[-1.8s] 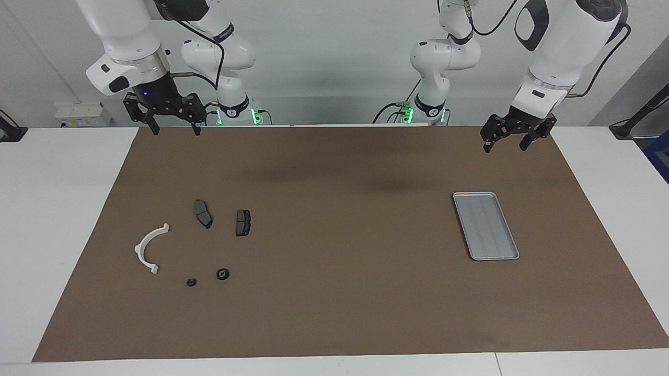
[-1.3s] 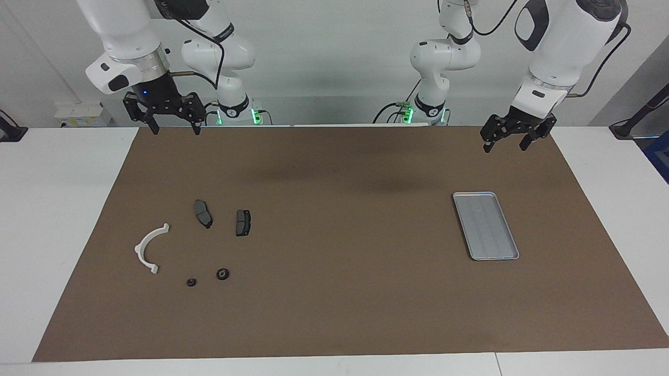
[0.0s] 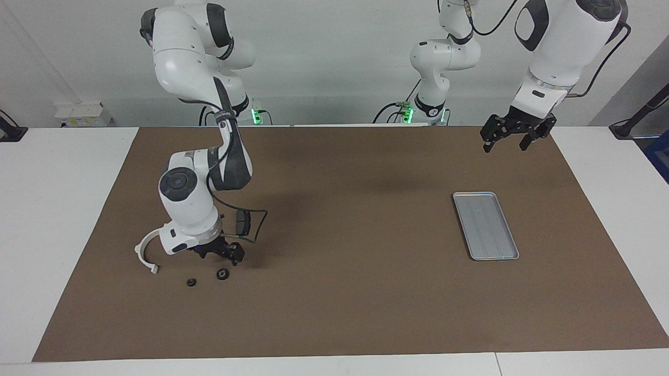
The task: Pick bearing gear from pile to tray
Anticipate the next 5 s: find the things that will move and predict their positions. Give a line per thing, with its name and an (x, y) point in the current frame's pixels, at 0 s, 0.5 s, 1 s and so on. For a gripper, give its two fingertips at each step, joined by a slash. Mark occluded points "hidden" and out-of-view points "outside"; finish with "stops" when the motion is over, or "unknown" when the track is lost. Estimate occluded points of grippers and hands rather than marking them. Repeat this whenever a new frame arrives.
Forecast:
larger black bearing gear: (223, 274) (223, 274) (223, 275) (224, 258) (249, 228) (326, 189) (354, 209) (358, 222) stops
robot's left gripper: (489, 149)/(523, 147) (489, 149)/(523, 147) (489, 149)/(523, 147) (489, 149)/(523, 147) (489, 149)/(523, 147) (489, 149)/(523, 147) (489, 149)/(523, 147) (489, 149)/(522, 147) (493, 148)/(526, 146) (489, 144)/(522, 140) (424, 138)/(458, 135)
robot's right gripper: (205, 256)/(234, 263) (207, 269)/(235, 280) (216, 272)/(234, 280) (219, 273)/(228, 277) (224, 222)/(236, 225) (325, 182)/(335, 188) (353, 211)/(361, 216) (354, 221)/(362, 226) (352, 219)/(364, 227) (331, 213)/(353, 230) (227, 228)/(256, 242)

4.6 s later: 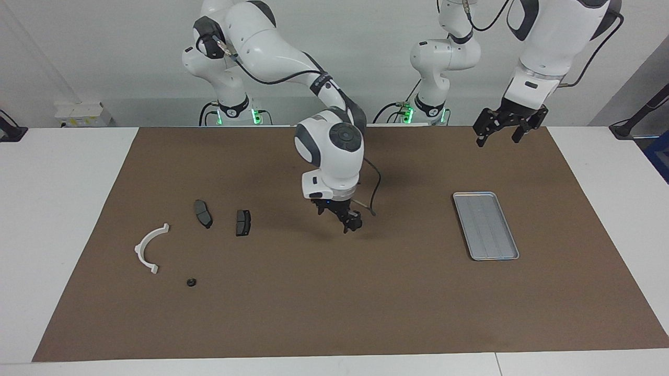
larger black bearing gear: (358, 222) (358, 222) (358, 222) (358, 222) (358, 222) (358, 222) (358, 222) (370, 222) (466, 211) (522, 203) (484, 203)
smaller black bearing gear: (191, 282) (191, 282) (191, 282) (191, 282) (191, 282) (191, 282) (188, 261) (203, 204) (272, 197) (330, 194) (355, 203)
robot's left gripper: (483, 144)/(516, 139) (415, 140)/(448, 136) (364, 193)/(393, 188) (341, 210)/(368, 205) (342, 219)/(369, 214) (344, 221)/(370, 216) (349, 224)/(369, 220) (361, 223)/(372, 221) (466, 208)/(478, 207) (522, 205)/(533, 205) (478, 202)/(488, 202)
robot's right gripper: (322, 215)/(346, 231) (211, 232)/(240, 245) (180, 262)/(206, 275) (179, 274)/(204, 287) (185, 280)/(198, 287) (189, 283)/(195, 286) (183, 262)/(191, 264) (196, 199)/(205, 202) (246, 187)/(254, 190) (332, 192)/(339, 196) (355, 201)/(361, 204)

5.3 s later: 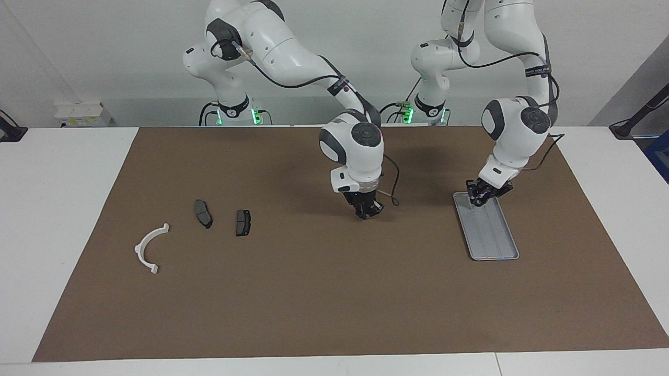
smaller black bearing gear: (363, 215) (363, 219) (363, 219) (363, 219) (363, 219) (363, 219) (363, 219) (363, 219) (363, 219) (364, 220) (384, 221)
robot's left gripper: (474, 202)/(484, 202) (475, 204)/(484, 204) (474, 206)/(483, 206) (473, 208)/(483, 208) (473, 199)/(501, 198) (390, 188)/(420, 184) (360, 210)/(387, 205) (353, 219)/(379, 214) (353, 220)/(377, 216) (357, 221)/(373, 218) (373, 223)/(379, 221)
robot's right gripper: (359, 214)/(365, 218) (361, 219)/(366, 222) (348, 211)/(366, 223) (284, 212)/(313, 225) (183, 221)/(221, 222) (162, 219)/(200, 220) (152, 214)/(191, 216) (151, 173)/(190, 173) (159, 143)/(197, 144) (163, 145)/(201, 145) (163, 148)/(201, 147)

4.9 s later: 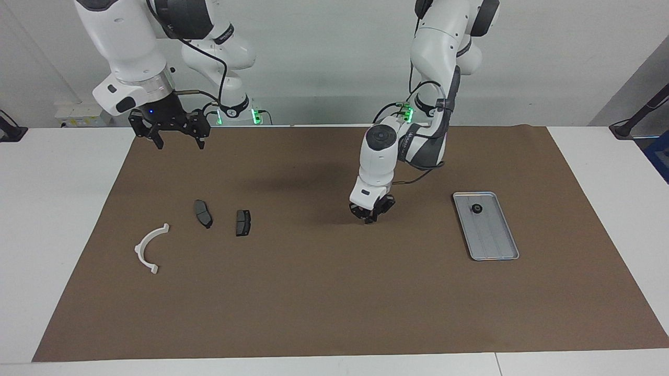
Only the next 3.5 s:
smaller black bearing gear: (368, 220) (469, 223) (512, 231) (493, 239) stops
robot's left gripper: (367, 222)/(373, 220) (471, 224)/(479, 222) (510, 235)/(517, 234) (493, 242)/(500, 242) (489, 242)/(496, 242) (485, 237)/(505, 236) (521, 201)/(554, 197) (500, 148)/(533, 143)
robot's right gripper: (162, 146)/(201, 146) (162, 151)/(200, 150) (160, 151)/(198, 150) (159, 151)/(198, 150) (159, 149)/(197, 149) (144, 122)/(185, 122) (152, 127)/(191, 126) (161, 137)/(199, 137)

